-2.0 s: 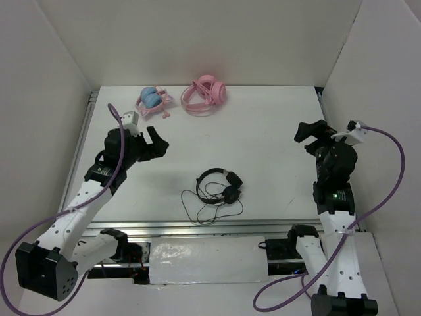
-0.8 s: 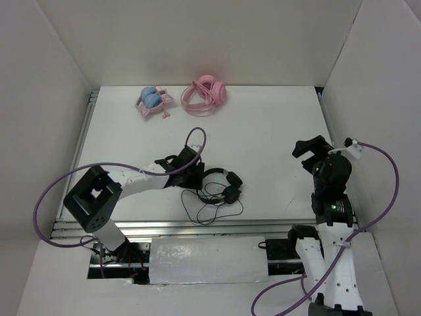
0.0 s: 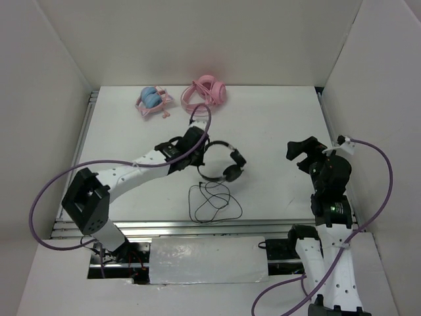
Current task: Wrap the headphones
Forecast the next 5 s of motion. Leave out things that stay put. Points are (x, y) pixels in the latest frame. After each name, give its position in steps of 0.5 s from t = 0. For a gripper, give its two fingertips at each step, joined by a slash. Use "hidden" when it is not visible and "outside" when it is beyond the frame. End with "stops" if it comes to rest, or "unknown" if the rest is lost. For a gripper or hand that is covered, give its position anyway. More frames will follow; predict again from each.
black wired headphones: (222, 163) (211, 67) (200, 51) (184, 42) (177, 43) (175, 43) (169, 41) (164, 43) (198, 115) (210, 154) (213, 179)
robot's left gripper: (199, 157)/(200, 158) (180, 69)/(181, 69) (167, 52)/(168, 52) (148, 45)/(149, 45) (140, 46)/(141, 46) (140, 47)/(141, 47) (134, 45)/(135, 45) (132, 46)/(132, 46) (174, 114)/(175, 114) (191, 139)/(191, 140) (199, 168)/(199, 168)
robot's right gripper: (290, 142)/(308, 153) (264, 149)/(281, 149) (219, 141)/(235, 135) (201, 129)/(218, 124) (207, 152)/(222, 142) (221, 144)/(237, 135) (218, 145)/(232, 139) (227, 171)/(227, 171) (225, 139)/(225, 139) (249, 108)/(249, 108) (271, 90)/(271, 90)

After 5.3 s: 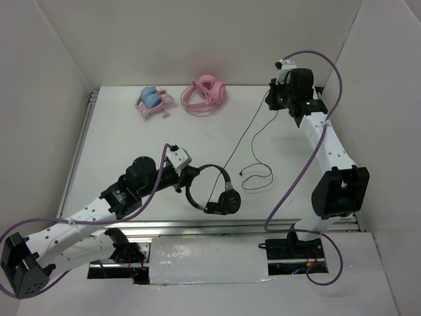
black wired headphones: (214, 192) (211, 131) (190, 92) (169, 86) (173, 104) (192, 146) (203, 166) (203, 162) (204, 161) (200, 149) (193, 129)
robot's left gripper: (199, 171)/(199, 171) (195, 125)/(195, 126) (163, 87)/(164, 87) (143, 93)/(144, 93) (137, 101)/(138, 101) (169, 143)/(169, 144) (189, 156)/(190, 156) (180, 149)/(180, 149) (180, 146)/(181, 147) (181, 144)/(182, 144) (167, 126)/(168, 126)
robot's right gripper: (266, 100)/(266, 100) (230, 132)/(230, 132) (210, 151)/(210, 151) (208, 165)/(208, 165) (209, 166)/(209, 166) (220, 125)/(220, 125) (219, 125)/(219, 125) (233, 123)/(233, 123) (235, 112)/(237, 110) (218, 115)/(238, 106) (226, 107)/(247, 98)

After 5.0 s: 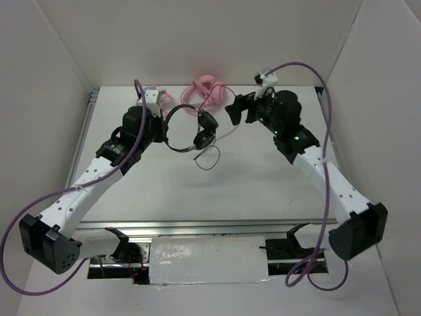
black wired headphones: (193, 128) (191, 131) (188, 118) (180, 74) (167, 39) (157, 37) (159, 59) (177, 94) (170, 41) (171, 34) (163, 30)
robot's left gripper: (167, 126)/(168, 126) (164, 131)/(165, 131) (164, 129)/(164, 129) (150, 69)/(151, 69) (136, 42)/(137, 41) (122, 38)/(123, 38) (137, 79)/(138, 78) (151, 103)/(152, 102) (139, 49)/(140, 49) (139, 38)/(140, 38) (129, 37)/(129, 37)
robot's right gripper: (226, 107)/(247, 98) (241, 131)/(254, 125) (235, 149)/(255, 137) (213, 149)/(225, 132) (176, 121)/(190, 108) (168, 150)/(168, 150) (182, 175)/(182, 175) (216, 146)/(237, 133) (221, 134)/(238, 120) (200, 124)/(213, 107) (191, 112)/(191, 112)

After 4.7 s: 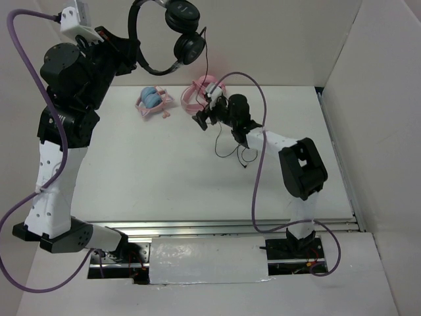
black wired headphones: (169, 33) (159, 28) (186, 94) (203, 140) (209, 157) (214, 146) (211, 98) (203, 60) (192, 57) (192, 120) (204, 160)
robot's left gripper: (137, 40)/(138, 39) (124, 36)/(125, 36) (160, 96)/(161, 95) (182, 129)/(182, 129) (187, 149)/(187, 149) (194, 135)/(194, 135) (185, 88)/(186, 88) (163, 39)/(164, 39) (153, 51)/(154, 51) (162, 122)/(163, 122) (182, 152)/(183, 152)
robot's right gripper: (193, 117)/(206, 101) (192, 154)/(192, 154) (198, 152)/(198, 152) (234, 108)/(234, 108) (264, 94)/(264, 94) (231, 137)/(231, 137) (195, 136)/(198, 130) (176, 142)/(176, 141) (186, 186)/(186, 186) (218, 137)/(218, 137) (243, 108)/(243, 108)

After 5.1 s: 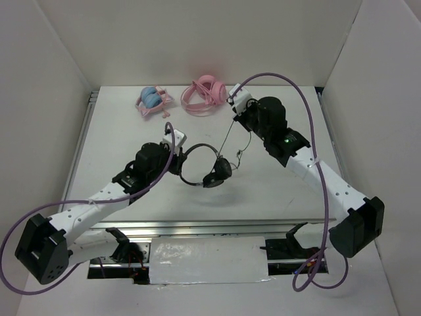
black wired headphones: (207, 167) (209, 159) (216, 109) (194, 34) (168, 27) (173, 89) (200, 163) (211, 196) (210, 188) (196, 119) (161, 60)
robot's left gripper: (186, 156)/(186, 156) (187, 145)/(188, 145) (193, 98)/(193, 98) (159, 32)/(160, 32) (136, 34)/(137, 34) (145, 90)/(145, 90) (177, 152)/(178, 152) (196, 183)/(196, 184) (195, 178)/(195, 178) (168, 111)/(169, 111) (134, 67)/(135, 67)
robot's right gripper: (241, 109)/(241, 109) (233, 126)/(234, 125) (193, 129)/(196, 122) (164, 158)/(164, 155) (192, 192)/(192, 192) (207, 174)/(207, 174) (250, 102)/(250, 102) (290, 64)/(290, 64) (288, 90)/(288, 90) (253, 114)/(253, 114) (197, 146)/(197, 146)

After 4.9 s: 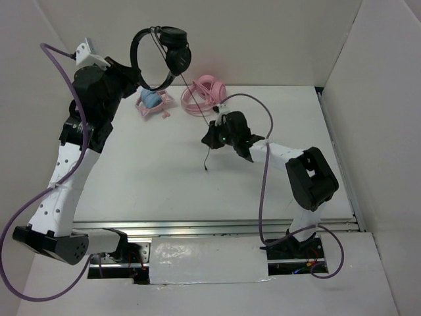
black wired headphones: (163, 57) (144, 83) (180, 136) (206, 171) (204, 150) (206, 122) (201, 97) (196, 97) (192, 110) (192, 133) (201, 169)
robot's left gripper: (138, 69)/(139, 69) (118, 92)/(119, 91) (155, 138)/(156, 137) (184, 160)/(185, 161) (179, 138)/(180, 139) (178, 110)/(179, 110) (173, 86)/(174, 86) (169, 88)/(169, 87) (166, 120)/(167, 120) (171, 129)/(171, 128) (180, 165)/(181, 165)
robot's right gripper: (202, 140)/(202, 140) (199, 169)/(199, 169) (222, 121)/(222, 121) (225, 106)/(225, 106) (221, 132)/(221, 132) (205, 131)/(205, 131) (187, 133)/(187, 133) (181, 166)/(181, 166) (212, 157)/(212, 157) (217, 162)/(217, 162) (223, 151)/(223, 151)

